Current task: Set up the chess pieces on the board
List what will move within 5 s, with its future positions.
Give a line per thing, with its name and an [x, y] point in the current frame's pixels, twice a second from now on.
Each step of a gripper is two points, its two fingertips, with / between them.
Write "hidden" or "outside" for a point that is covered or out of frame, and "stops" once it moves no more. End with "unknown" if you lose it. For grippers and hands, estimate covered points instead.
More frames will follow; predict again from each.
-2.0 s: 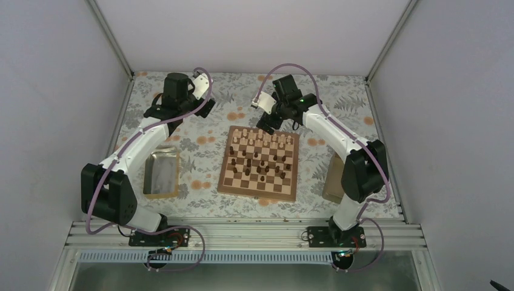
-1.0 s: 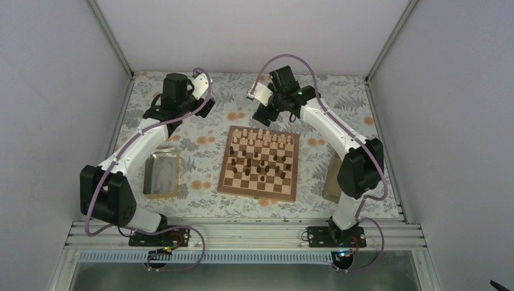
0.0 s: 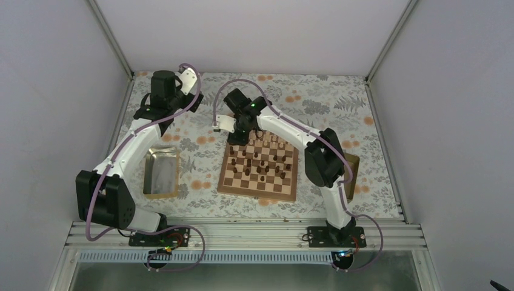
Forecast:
robot's right gripper: [231, 144]/[233, 133] [231, 150]/[233, 141] [230, 149]/[231, 143] [231, 150]/[231, 145] [230, 151]/[231, 148] [230, 150]/[231, 148] [232, 143]/[232, 141] [246, 150]/[247, 147] [262, 174]/[262, 171] [254, 178]/[254, 176] [252, 181]/[252, 178]

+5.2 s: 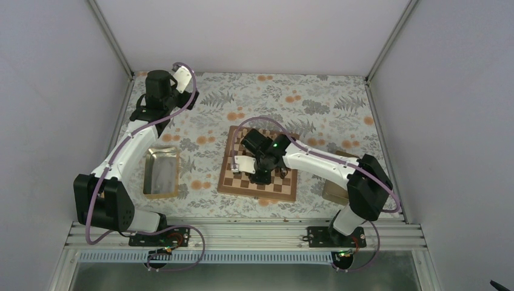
robot's right gripper: [251, 179]/[251, 177] [254, 152]/[254, 149] [260, 169]/[260, 166] [260, 181]/[260, 178] [259, 184]/[259, 181] [259, 184]/[260, 181] [260, 184]/[260, 181] [260, 183]/[260, 176] [247, 152]/[249, 143] [246, 157]/[247, 149] [246, 161]/[248, 154]

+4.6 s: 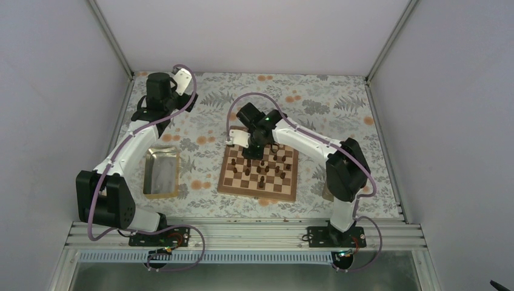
tall dark chess piece: [249, 162] [249, 162] [249, 162] [249, 162] [249, 162] [249, 162] [251, 169] [253, 178] [255, 184] stops
robot's right gripper: [246, 158]/[247, 150] [246, 161]/[248, 154] [247, 162]/[249, 155] [248, 163]/[249, 155] [248, 162]/[250, 156] [248, 160]/[248, 157] [251, 157]/[251, 156] [253, 161]/[253, 161] [256, 182]/[256, 182] [252, 179]/[252, 178] [252, 178]/[252, 178]

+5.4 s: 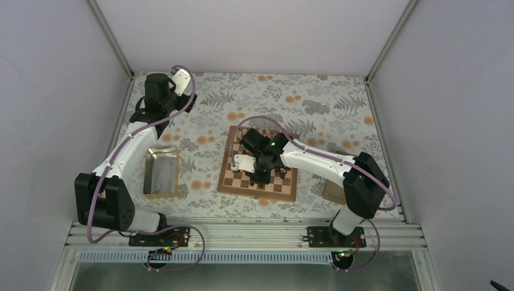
dark chess rook: [234, 162] [234, 162] [234, 162] hidden [234, 162] [234, 162] [233, 162] [233, 162] hidden [227, 182] [227, 182]
robot's right gripper: [252, 179]/[252, 178] [251, 181]/[251, 179] [253, 184]/[254, 176] [248, 177]/[249, 166] [230, 162]/[231, 151] [231, 162]/[233, 151] [233, 161]/[234, 156] [231, 161]/[231, 158] [225, 176]/[225, 174] [228, 181]/[228, 178] [227, 181]/[227, 178]

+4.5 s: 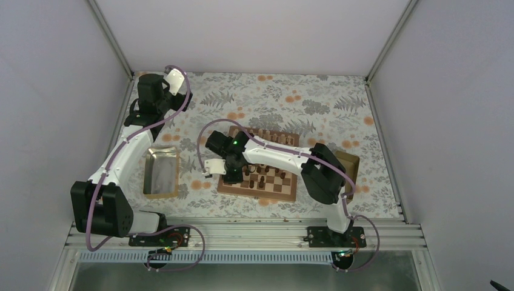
robot's right gripper: [228, 181]/[228, 178] [227, 181]/[227, 178] [229, 176]/[230, 165] [287, 144]/[292, 136] [278, 164]/[281, 156] [263, 169]/[265, 161] [265, 169]/[267, 161] [265, 170]/[267, 162] [266, 168]/[267, 165] [270, 162]/[270, 159] [286, 181]/[286, 178]

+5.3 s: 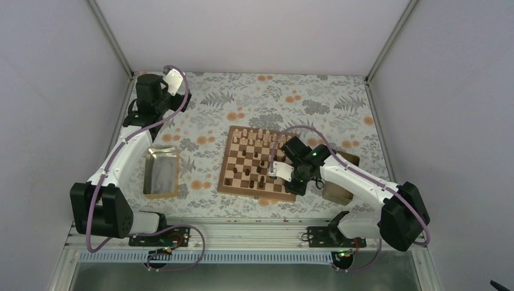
robot's right gripper: [287, 189]/[288, 187] [283, 188]/[284, 186] [284, 188]/[285, 185] [284, 188]/[286, 181] [271, 161]/[276, 148] [251, 145]/[254, 135] [246, 150]/[248, 142] [245, 154]/[247, 145] [242, 156]/[244, 148] [243, 154]/[243, 151] [238, 154]/[238, 152]

